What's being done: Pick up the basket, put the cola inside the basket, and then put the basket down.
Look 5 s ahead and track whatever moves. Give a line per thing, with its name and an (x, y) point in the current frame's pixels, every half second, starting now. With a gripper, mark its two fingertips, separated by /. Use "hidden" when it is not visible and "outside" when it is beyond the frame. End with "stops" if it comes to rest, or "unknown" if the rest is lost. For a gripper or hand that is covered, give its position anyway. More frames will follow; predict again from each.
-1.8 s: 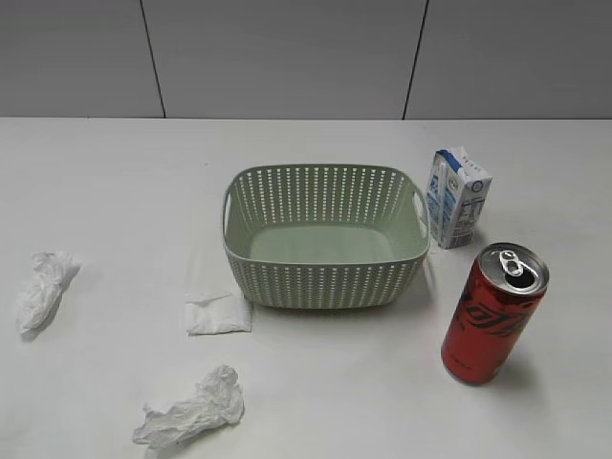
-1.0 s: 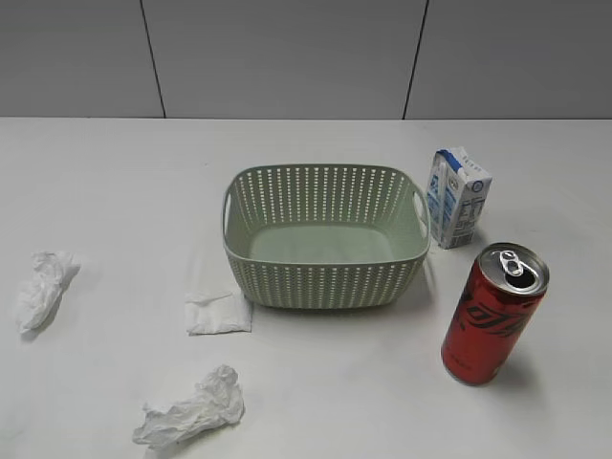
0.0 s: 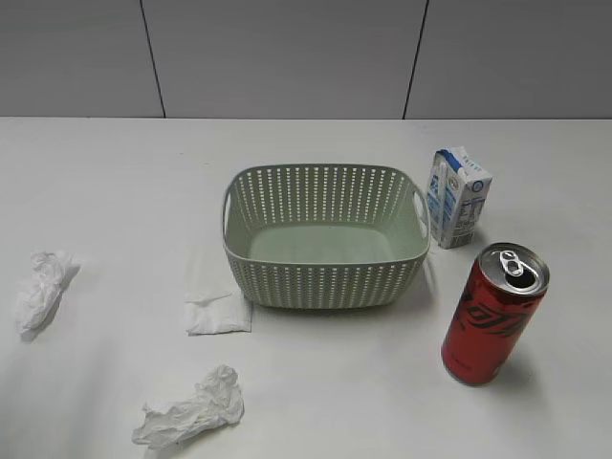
green perforated basket: (326, 236) (326, 236) (326, 236) (326, 236) (326, 236) (324, 231) (293, 203) (268, 207) (262, 242) (286, 237) (284, 237)
robot's left gripper: outside (53, 82)/(112, 92) (174, 148)/(225, 156) (205, 225)/(253, 231) (213, 237)/(253, 240) (240, 237)/(240, 237) (201, 187)/(201, 187) (187, 211)/(187, 211) (171, 240)/(171, 240) (198, 238)/(198, 238) (195, 236)/(195, 236)
robot's right gripper: outside outside outside outside outside outside outside outside (546, 227)/outside (472, 261)/(545, 260) (467, 293)/(528, 291)

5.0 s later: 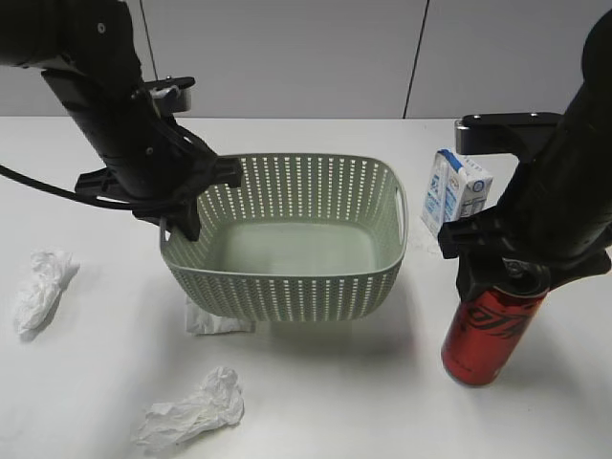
green perforated basket: (284, 237) (282, 236) (279, 237) (277, 238) (277, 239) (285, 230) (300, 221) (313, 224) (314, 234) stops
red cola can: (494, 314) (500, 252) (382, 199) (332, 196) (328, 207) (331, 197) (340, 185) (349, 190) (349, 203) stops
robot's left gripper: (195, 235)/(195, 235) (194, 233)/(194, 233) (189, 232)/(189, 232) (190, 231)/(190, 231) (189, 231)/(189, 231) (196, 236)/(196, 236) (208, 224)/(208, 224) (228, 235)/(229, 235) (206, 231)/(261, 225) (110, 129)/(168, 125) outside/(9, 125)
robot's right gripper: (468, 294)/(527, 291) (469, 209)/(526, 200) (339, 75)/(394, 68) (302, 188)/(347, 173) (270, 100)/(332, 88) (507, 18)/(570, 14) outside outside stops

